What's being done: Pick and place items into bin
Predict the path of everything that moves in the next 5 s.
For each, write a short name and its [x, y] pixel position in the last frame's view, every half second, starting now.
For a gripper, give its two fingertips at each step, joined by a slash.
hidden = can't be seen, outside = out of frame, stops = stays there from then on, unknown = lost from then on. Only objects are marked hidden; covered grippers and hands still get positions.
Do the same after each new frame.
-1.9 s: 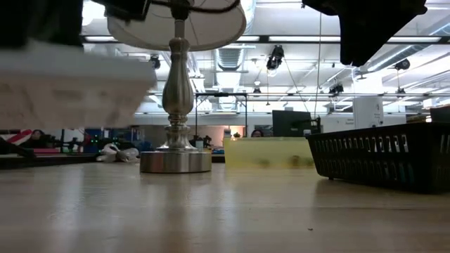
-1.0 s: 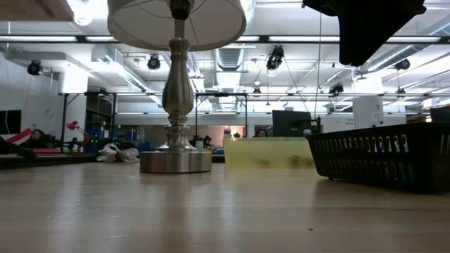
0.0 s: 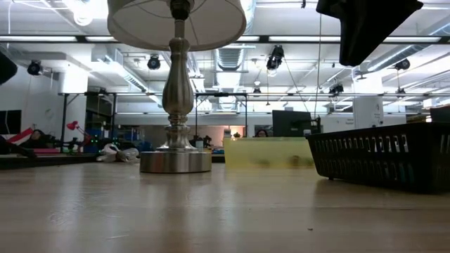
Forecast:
robot's left gripper: outside outside outside outside outside outside outside outside [102, 45]/[102, 45] [105, 43]/[105, 43] [108, 41]/[108, 41]
robot's right gripper: [350, 68]/[346, 68] [350, 68]/[346, 68] [351, 68]/[346, 68] [351, 68]/[346, 68] [350, 68]/[346, 68] [340, 65]/[338, 65] [331, 63]/[329, 63] [325, 60]/[324, 61] [316, 57]/[316, 57] outside [316, 19]/[316, 19]

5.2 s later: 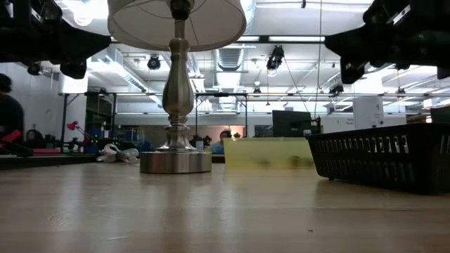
robot's left gripper: [108, 41]/[108, 41] [107, 40]/[107, 40] [106, 40]/[106, 40] [96, 47]/[96, 47] [97, 50]/[97, 50] stops
robot's right gripper: [322, 42]/[322, 42] [346, 61]/[346, 61] [360, 52]/[360, 52] stops

